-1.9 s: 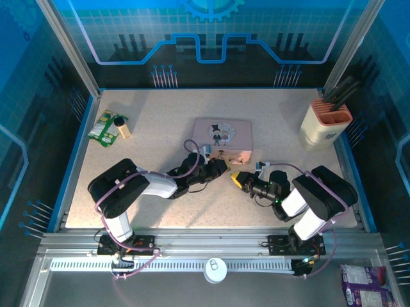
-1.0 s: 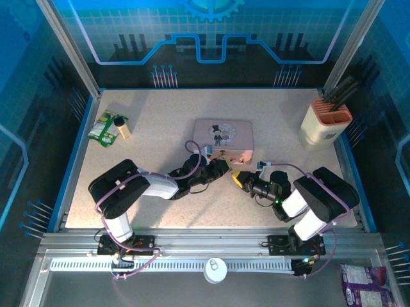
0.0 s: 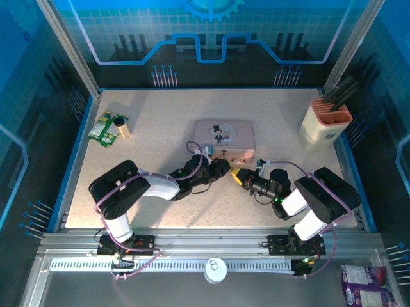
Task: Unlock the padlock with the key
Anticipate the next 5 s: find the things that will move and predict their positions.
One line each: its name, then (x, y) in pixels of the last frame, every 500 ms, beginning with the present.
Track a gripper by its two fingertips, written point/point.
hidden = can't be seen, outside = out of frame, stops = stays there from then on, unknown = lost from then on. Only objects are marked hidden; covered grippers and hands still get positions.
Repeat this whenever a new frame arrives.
brass padlock: (229, 164) (229, 162) (230, 164) (231, 167) (231, 168) (229, 167) (228, 167) (228, 167) (227, 168) (224, 172) (224, 173)
small metal key: (233, 170) (234, 169) (234, 171) (234, 175) (234, 177) (233, 176) (232, 176) (232, 176) (230, 177) (226, 181) (225, 182)
robot's left gripper: (230, 165)/(231, 165) (230, 164)/(232, 163) (233, 163)/(234, 163) (232, 170)/(234, 169) (231, 171)/(232, 170) (229, 168)/(231, 167) (229, 168)/(230, 167) (229, 168)/(230, 167) (227, 170)/(229, 169) (224, 174)/(226, 173) (219, 174)/(226, 171)
robot's right gripper: (233, 172)/(233, 172) (234, 170)/(234, 170) (236, 169)/(237, 173) (251, 163)/(256, 163) (237, 186)/(243, 180) (232, 181)/(237, 177) (231, 177)/(234, 174) (232, 175)/(233, 174) (230, 177)/(230, 177) (227, 183)/(227, 182) (226, 184)/(227, 184)

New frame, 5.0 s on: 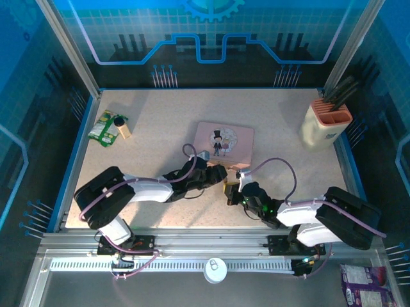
robot's left gripper: (219, 175)/(226, 172) (213, 171)/(221, 167) (198, 164)/(209, 161) (183, 156)/(196, 154) (183, 152)/(196, 150) (180, 149)/(194, 146) (181, 152)/(195, 149) (184, 147)/(199, 145) (189, 148)/(203, 146) (193, 141)/(207, 139) (193, 140)/(207, 138)
robot's right gripper: (226, 185)/(226, 184) (228, 184)/(228, 184) (225, 186)/(226, 186) (224, 181)/(231, 182) (228, 179)/(238, 180) (230, 177)/(241, 178) (232, 175)/(244, 176) (226, 174)/(238, 174) (221, 176)/(233, 174) (222, 178)/(231, 175) (223, 178)/(227, 176)

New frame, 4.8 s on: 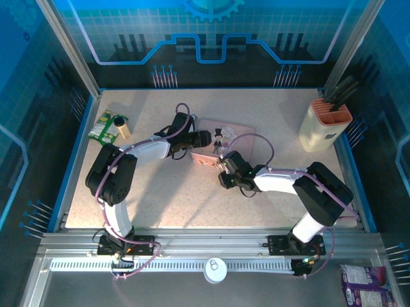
pink tin box: (223, 144) (223, 144) (223, 144) (224, 144) (225, 143) (228, 142) (231, 141) (233, 138) (233, 137) stops
brass padlock: (222, 172) (221, 172) (221, 173) (222, 172) (224, 171) (229, 170) (235, 167) (238, 162) (238, 161) (239, 158) (240, 155)
small metal key: (225, 180) (224, 181) (223, 181) (224, 180) (226, 179) (230, 178) (235, 176) (236, 172) (235, 170) (235, 168) (236, 164)
robot's left gripper: (193, 140)/(208, 139) (193, 140)/(207, 138) (193, 139)/(207, 137) (193, 141)/(206, 139) (195, 146)/(208, 145) (196, 148)/(209, 147) (205, 156)/(218, 155) (202, 158)/(218, 157) (202, 146)/(218, 143) stops
robot's right gripper: (223, 178)/(228, 176) (223, 178)/(226, 176) (223, 178)/(226, 177) (224, 177)/(226, 176) (226, 176)/(228, 175) (229, 175)/(231, 175) (235, 173)/(237, 173) (236, 167)/(238, 167) (235, 165)/(236, 166) (235, 163)/(237, 164) (235, 158)/(236, 159)

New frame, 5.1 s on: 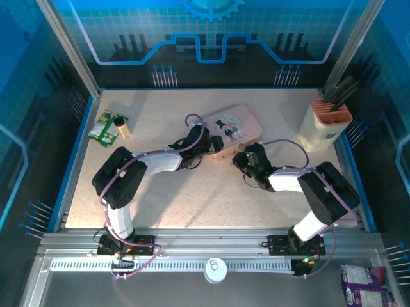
small metal key: (236, 163) (236, 161) (236, 160) (237, 158) (239, 158) (240, 158) (241, 159) (243, 161) (245, 162) stops
robot's right gripper: (236, 157)/(237, 158) (237, 155)/(238, 156) (238, 154)/(239, 155) (240, 153)/(241, 154) (242, 153)/(243, 154) (242, 153)/(243, 154) (243, 155)/(244, 155) (245, 156)/(246, 157) (245, 158)/(247, 159) stops

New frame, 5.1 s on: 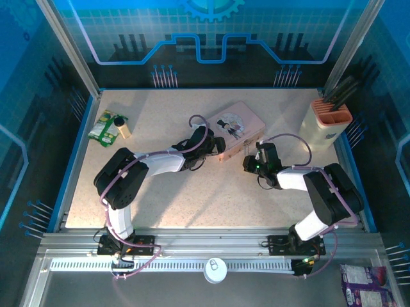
pink tin box: (236, 132) (236, 132) (236, 131) (236, 130) (236, 129) (236, 129) (236, 129) (237, 130) (241, 131) (244, 131) (245, 131)
brass padlock: (247, 155) (246, 155) (244, 153) (245, 150) (246, 147) (248, 145) (250, 145) (254, 145) (256, 147) (258, 147) (259, 145)
small metal key: (246, 164) (244, 164) (240, 161) (240, 158) (241, 154) (243, 152) (246, 152) (251, 153) (253, 155) stops
robot's left gripper: (207, 145)/(220, 143) (208, 145)/(221, 143) (211, 145)/(224, 143) (212, 145)/(225, 143) (212, 145)/(225, 143) (213, 145)/(226, 143) (213, 145)/(227, 143) (214, 145)/(227, 143) (213, 141)/(230, 142) stops
robot's right gripper: (246, 161)/(248, 161) (245, 160)/(247, 161) (243, 153)/(245, 154) (247, 152)/(248, 153) (247, 145)/(248, 146) (250, 146)/(252, 146) (252, 146)/(254, 146) (255, 147)/(256, 147) (255, 151)/(256, 152) (256, 153)/(257, 153) (259, 151)/(260, 152)

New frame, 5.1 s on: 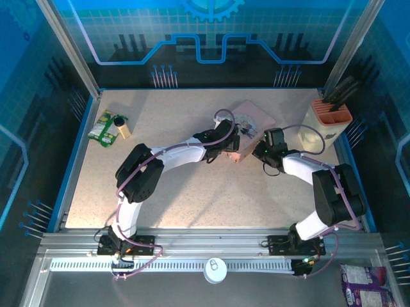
brass padlock: (259, 145) (261, 142) (263, 140) (266, 142) (268, 158) (266, 168) (261, 172) stops
small metal key: (255, 153) (256, 150) (259, 147) (261, 149) (263, 165) (259, 176) (255, 179) stops
robot's left gripper: (215, 139)/(232, 140) (216, 138)/(233, 140) (215, 138)/(233, 140) (215, 138)/(233, 140) (208, 144)/(226, 146) (193, 153)/(211, 155) (189, 156)/(206, 159) (177, 151)/(197, 153) (158, 144)/(181, 146) (135, 142)/(159, 143) (131, 146)/(153, 146)
robot's right gripper: (259, 151)/(260, 152) (262, 150)/(263, 150) (263, 145)/(264, 146) (267, 143)/(268, 144) (266, 165)/(267, 166) (260, 174)/(261, 175) (254, 176)/(257, 178) (256, 173)/(269, 181) (269, 157)/(290, 162) (270, 156)/(293, 154) (264, 150)/(285, 145)

